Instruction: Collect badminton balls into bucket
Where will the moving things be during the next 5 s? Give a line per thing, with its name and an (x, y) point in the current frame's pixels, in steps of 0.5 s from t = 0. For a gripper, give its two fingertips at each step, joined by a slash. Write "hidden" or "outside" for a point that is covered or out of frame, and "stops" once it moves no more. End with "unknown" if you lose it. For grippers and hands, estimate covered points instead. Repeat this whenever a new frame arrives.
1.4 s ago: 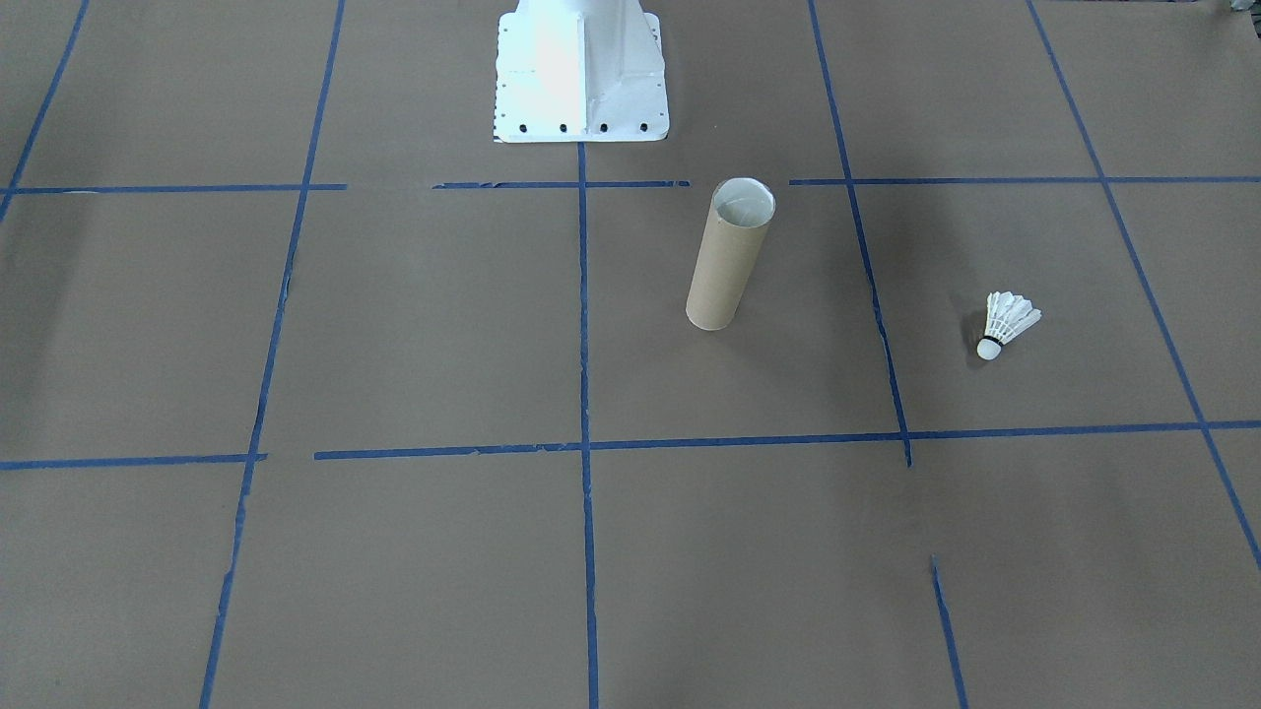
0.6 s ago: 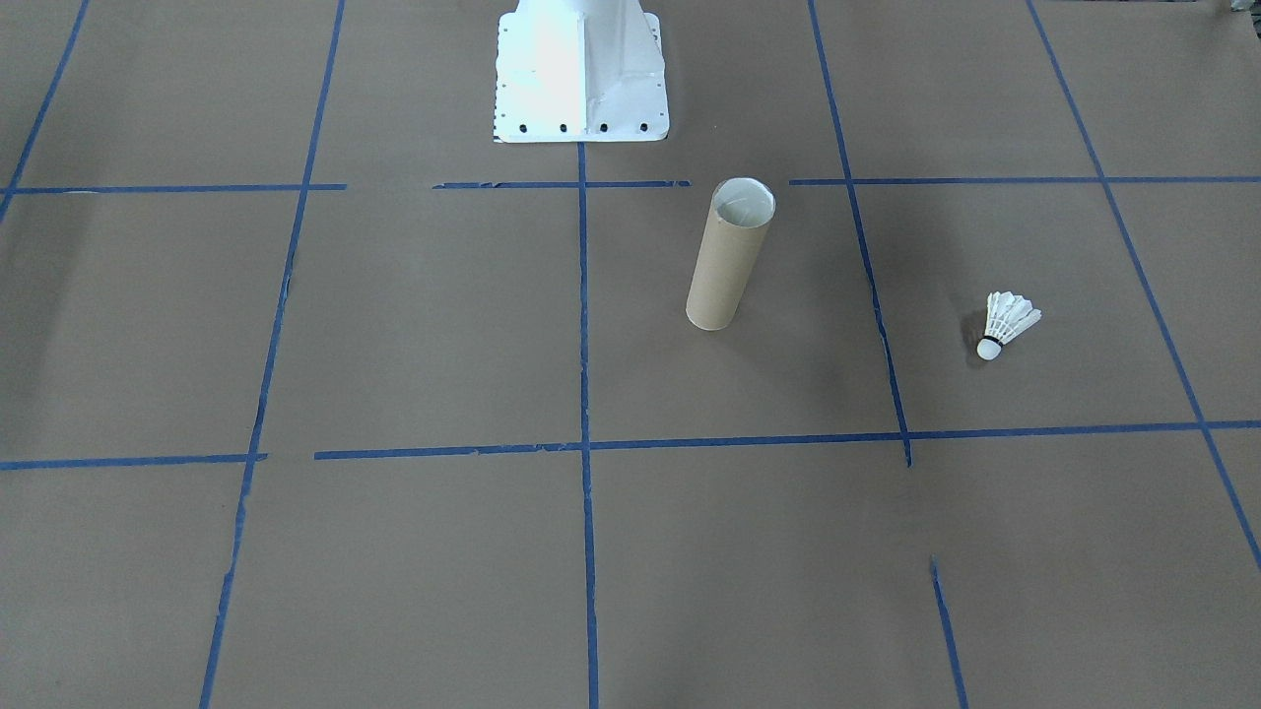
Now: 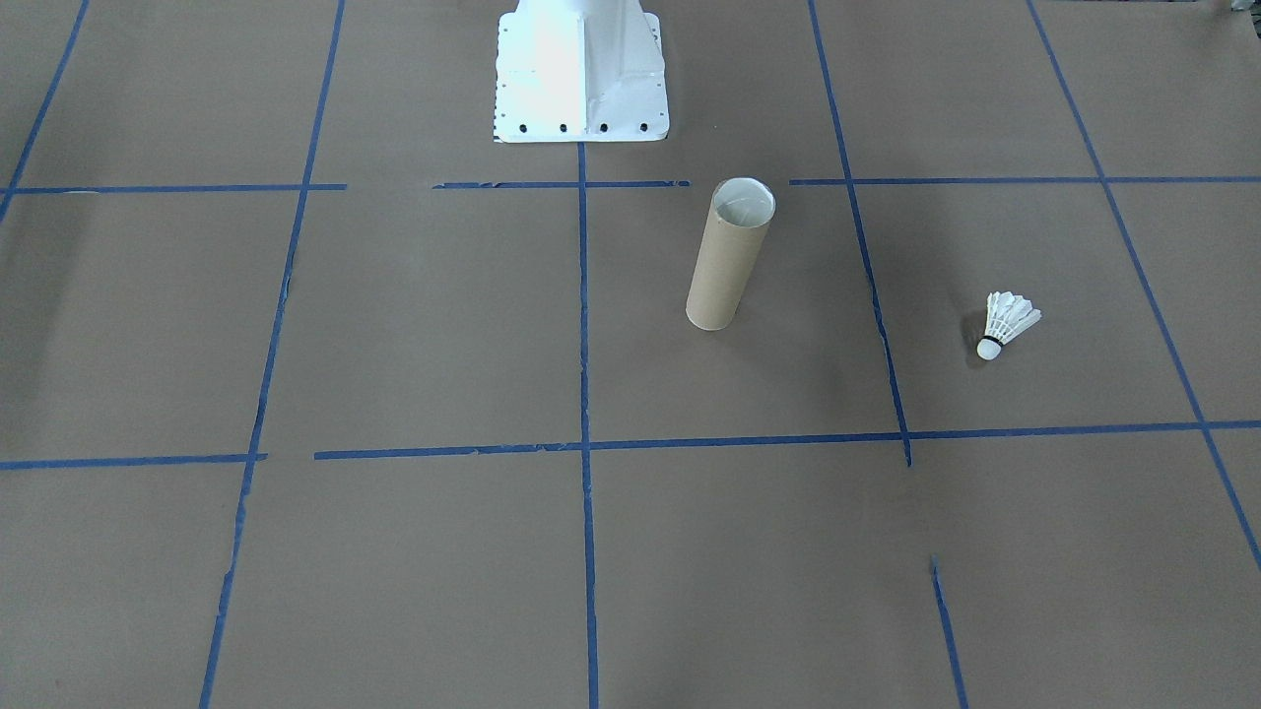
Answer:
white badminton shuttlecock: (1007, 323) (1007, 323) (1007, 323) (1007, 323) (1007, 323) (1007, 323) (1007, 323) (1007, 323) (1007, 323) (1019, 319) (1033, 314)
black robot gripper: outside outside outside (1065, 322)/(1092, 318) (1037, 311)/(1057, 309) (1008, 299)/(1021, 299) (1005, 298)/(1015, 298) (1007, 299)/(1016, 300) (1009, 299)/(1017, 301) (1024, 296)/(1032, 298) (1040, 291)/(1048, 295)

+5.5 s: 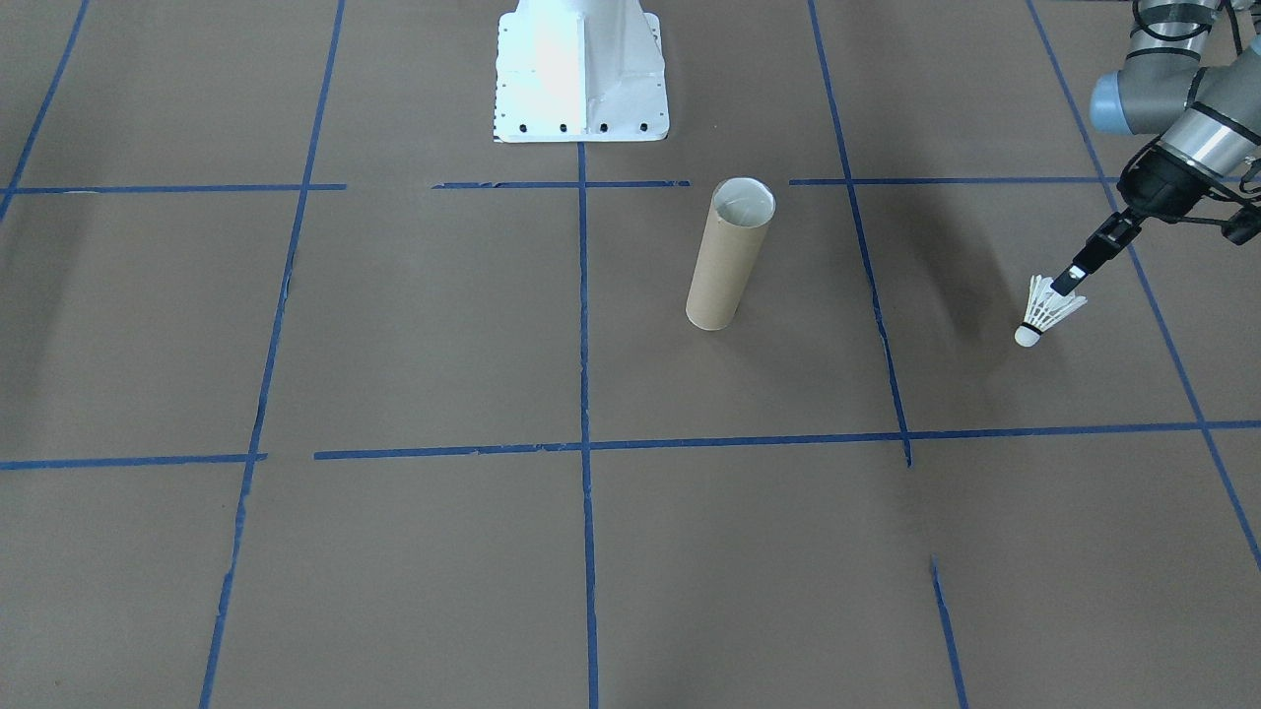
white badminton shuttlecock: (1046, 309) (1023, 303) (999, 297) (970, 277) (917, 236) (854, 196) (790, 156) (781, 161) (771, 174) (757, 190) (742, 207)
black robot gripper: (1056, 288)/(1064, 291) (1030, 280)/(1037, 285) (1003, 272)/(1011, 278) (969, 250)/(977, 256) (909, 211)/(917, 216) (837, 176)/(846, 178) (765, 140)/(774, 140) (757, 147)/(766, 147) (741, 153)/(754, 156) (715, 155)/(733, 164) (688, 157)/(711, 172)

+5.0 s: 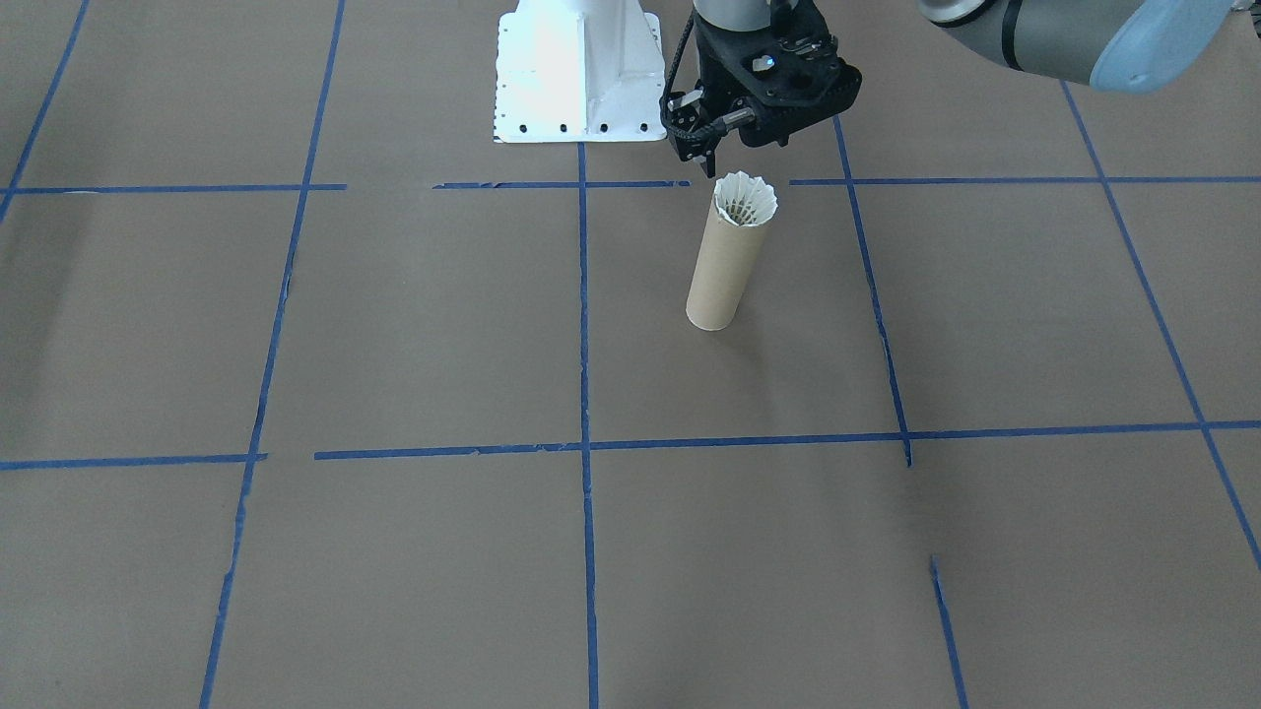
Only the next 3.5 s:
black robot gripper: (686, 158)/(709, 173) (887, 213)/(903, 217) (1087, 269)/(1097, 261) outside outside outside outside outside

